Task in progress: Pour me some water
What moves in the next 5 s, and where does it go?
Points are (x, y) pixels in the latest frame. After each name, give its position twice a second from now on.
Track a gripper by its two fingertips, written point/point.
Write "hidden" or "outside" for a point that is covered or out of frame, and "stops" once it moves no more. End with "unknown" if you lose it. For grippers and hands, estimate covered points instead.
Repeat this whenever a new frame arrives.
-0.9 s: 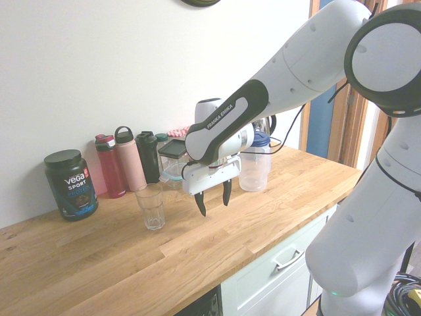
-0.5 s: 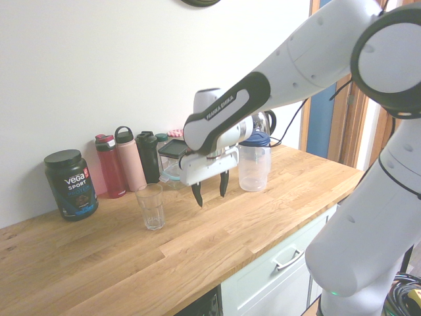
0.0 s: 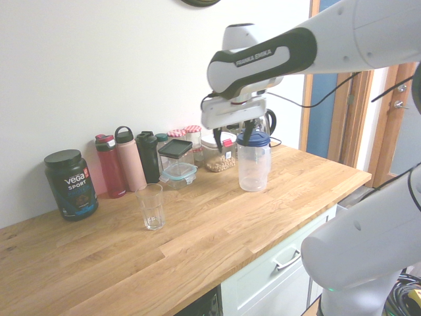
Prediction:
clear pitcher with blue lid: (253, 161) (253, 161) (253, 161) (253, 161) (253, 161) (243, 155) (232, 148) (191, 167) (185, 171) stops
robot gripper: (221, 153)/(244, 145) (254, 146)/(276, 139) (257, 152)/(276, 146) (259, 159)/(273, 155) (259, 162)/(270, 157) (251, 154)/(260, 150) (243, 145)/(249, 143) (205, 158)/(210, 155) (198, 158)/(201, 155) (193, 159)/(195, 156) (191, 160)/(193, 157)

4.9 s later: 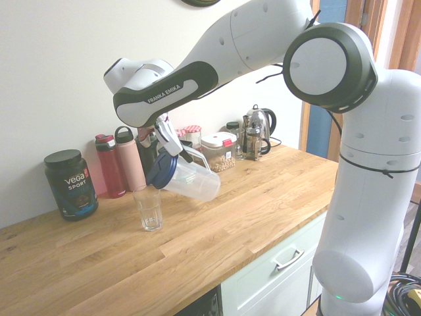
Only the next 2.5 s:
clear pitcher with blue lid: (184, 175) (183, 163) (195, 155) (226, 153) (237, 155) (240, 160)
robot gripper: (191, 162)/(192, 159) (194, 150)/(196, 146) (208, 142)/(211, 139) (237, 145)/(240, 142) (245, 152)/(249, 150) (247, 160)/(251, 157)

